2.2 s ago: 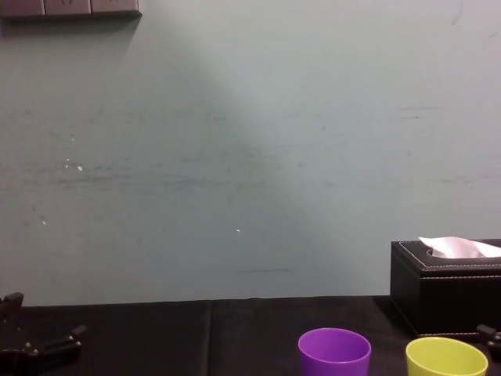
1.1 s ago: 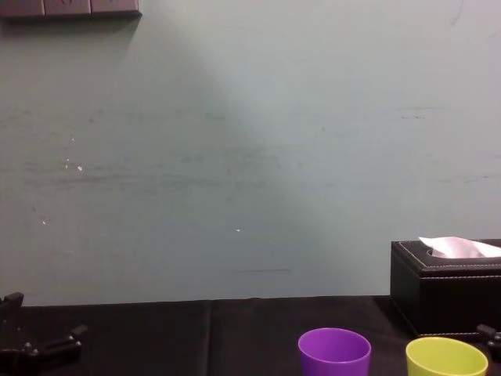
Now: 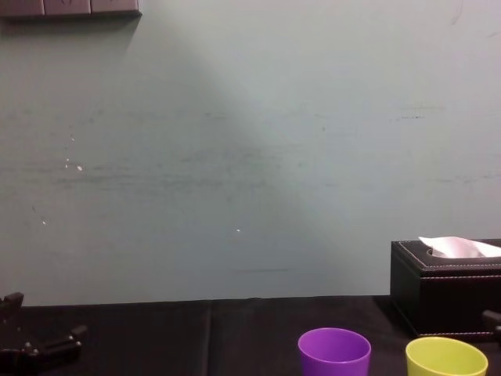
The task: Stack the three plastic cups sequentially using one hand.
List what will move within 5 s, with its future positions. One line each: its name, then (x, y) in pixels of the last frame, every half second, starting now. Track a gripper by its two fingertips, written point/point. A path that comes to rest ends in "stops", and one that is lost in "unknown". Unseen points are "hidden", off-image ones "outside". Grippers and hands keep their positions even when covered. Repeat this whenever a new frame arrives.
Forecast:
yellow-green plastic cup: (445, 373) (445, 373) (445, 373) (445, 373) (445, 373) (445, 373) (445, 373) (445, 373) (445, 372) (449, 359) (446, 331)
right gripper: (485, 316)/(499, 298) outside outside outside outside outside outside (442, 374)/(479, 366) (433, 374)/(469, 369) (434, 363)/(472, 349) (429, 336)/(470, 314)

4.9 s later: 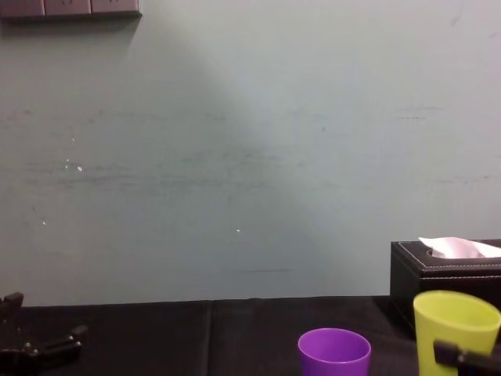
yellow-green plastic cup: (453, 345) (417, 275) (366, 264) (347, 281) (336, 301) (331, 311) (333, 345) (334, 367) stops
right gripper: (437, 352)/(477, 329) (398, 273)/(442, 252) (345, 259)/(389, 239) (326, 277)/(368, 256) (315, 299)/(356, 276) (310, 309)/(352, 285) (308, 312)/(355, 284) (321, 309)/(371, 277) (383, 328)/(429, 292) outside outside

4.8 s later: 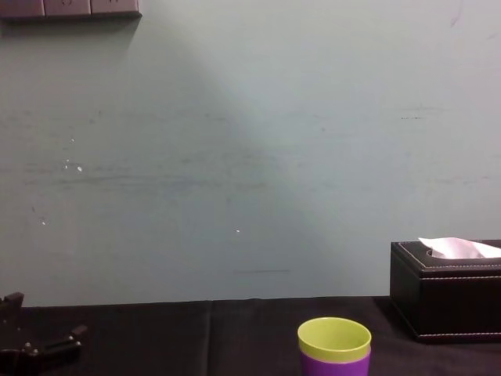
blue plastic cup: hidden hidden hidden hidden hidden hidden (403, 363) (393, 304) (358, 273) (340, 273) (336, 284)
right gripper: outside outside outside outside outside outside outside (364, 315)/(417, 287) (329, 281)/(377, 256) (313, 280)/(357, 257) (310, 291)/(353, 267)

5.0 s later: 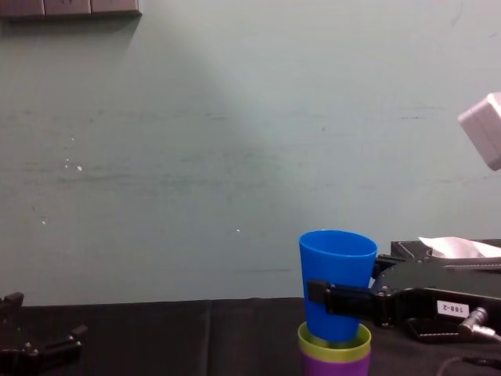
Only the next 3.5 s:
blue plastic cup: (336, 284) (333, 298) (334, 317) (334, 337) (334, 356) stops
right gripper: (310, 291)/(353, 267) (307, 307)/(350, 282) (317, 301)/(362, 274) (328, 295)/(375, 266) (338, 288)/(387, 258) (394, 312)/(431, 284) (449, 336)/(474, 309) (482, 351)/(499, 324)

